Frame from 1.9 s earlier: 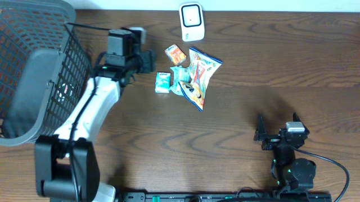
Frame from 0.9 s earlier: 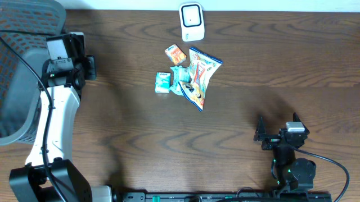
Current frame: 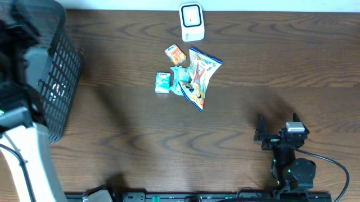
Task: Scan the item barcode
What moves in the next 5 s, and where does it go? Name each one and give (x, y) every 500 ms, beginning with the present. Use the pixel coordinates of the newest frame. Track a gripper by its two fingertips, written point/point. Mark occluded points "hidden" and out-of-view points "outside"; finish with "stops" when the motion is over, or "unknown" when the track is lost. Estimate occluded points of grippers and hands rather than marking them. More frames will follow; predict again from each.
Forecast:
small dark box with round label: (57, 91) (57, 91) (57, 91) (57, 91) (57, 91) (57, 91) (57, 91) (57, 91) hidden hidden (21, 75)
robot's left gripper: outside/(16, 1) outside/(24, 13) outside (0, 45)/(21, 20) (20, 86)/(30, 58) (35, 94)/(40, 68) (47, 103)/(50, 79) (53, 103)/(55, 80) (59, 103)/(62, 80) (56, 101)/(60, 86) (21, 72)/(23, 52)

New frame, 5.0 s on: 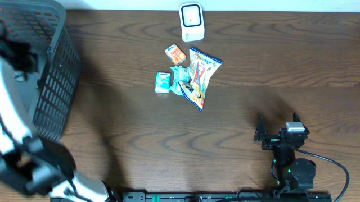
small dark box with round label: (21, 75) hidden hidden (137, 69) (141, 79) stops
robot's left gripper: (21, 72)/(23, 52) outside (103, 37)/(123, 32) (129, 64)/(145, 63) (127, 69)/(152, 68) (106, 65)/(138, 61) (91, 100)/(124, 91) (92, 107)/(125, 98) stops
robot's right gripper: (260, 115)/(291, 114) (260, 115)/(291, 114) (260, 115)/(291, 114) (260, 115)/(291, 114) (260, 115)/(291, 114) (260, 115)/(291, 114) (260, 115)/(291, 114) (260, 115)/(291, 114) (260, 115)/(291, 114) (232, 133)/(250, 118) (260, 134)/(281, 107)

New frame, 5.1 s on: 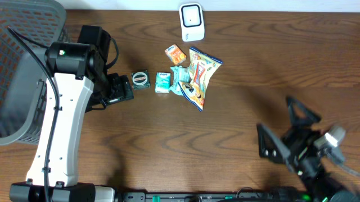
yellow and white snack bag: (200, 77) (200, 77) (200, 77) (199, 79) (225, 83) (239, 85) (239, 87) (238, 91) (238, 93) (239, 96) (240, 98)
robot's right gripper: (261, 122)/(285, 97) (219, 58)/(241, 44) (187, 67)/(210, 62) (192, 81)/(204, 80) (224, 94)/(227, 94) (241, 74)/(245, 74) (239, 99)/(239, 99) (242, 95)/(242, 95) (238, 77)/(238, 77) (237, 90)/(244, 90) (246, 104)/(250, 104)

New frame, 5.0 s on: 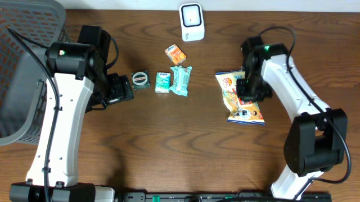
yellow and white snack bag: (240, 98) (241, 102) (241, 103) (237, 101) (235, 99) (237, 100) (237, 100) (237, 107) (240, 109) (231, 109) (222, 109)
robot's right gripper: (246, 104)/(250, 104) (248, 121)/(252, 121) (242, 95)/(249, 95) (228, 88)/(236, 89) (239, 92)/(244, 92) (246, 113)/(253, 114) (243, 113)/(250, 113) (261, 122)/(271, 122) (237, 103)/(242, 104) (209, 109)/(214, 108) (218, 97)/(222, 97)

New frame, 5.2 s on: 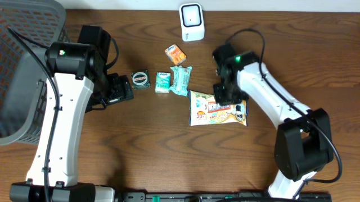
yellow and white snack bag: (218, 109) (227, 110) (229, 111) (226, 112) (226, 111) (227, 109) (230, 105) (220, 91) (216, 90) (222, 103) (227, 107)
robot's right gripper: (224, 105)/(229, 105) (246, 115)/(256, 116) (218, 104)/(229, 104) (209, 106)/(222, 106) (201, 104)/(224, 100) (193, 114)/(218, 107) (210, 115)/(222, 112) (215, 101)/(215, 101) (204, 82)/(204, 82) (230, 99)/(235, 102) (249, 92)/(251, 92)

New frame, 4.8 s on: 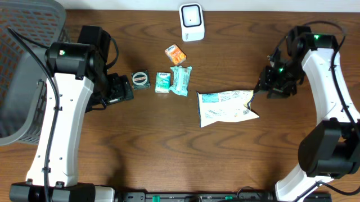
yellow and white snack bag: (227, 107) (227, 107) (228, 108) (228, 108) (233, 108) (236, 108) (236, 108) (228, 87) (224, 82) (226, 81) (233, 80)
robot's right gripper: (255, 92)/(265, 96) (230, 107)/(232, 107) (240, 107)/(248, 107) (242, 107)/(253, 107) (250, 98)/(273, 101) (221, 110)/(233, 110) (231, 136)/(236, 136) (237, 99)/(246, 99) (211, 76)/(220, 76) (195, 65)/(208, 64) (216, 100)/(234, 98)

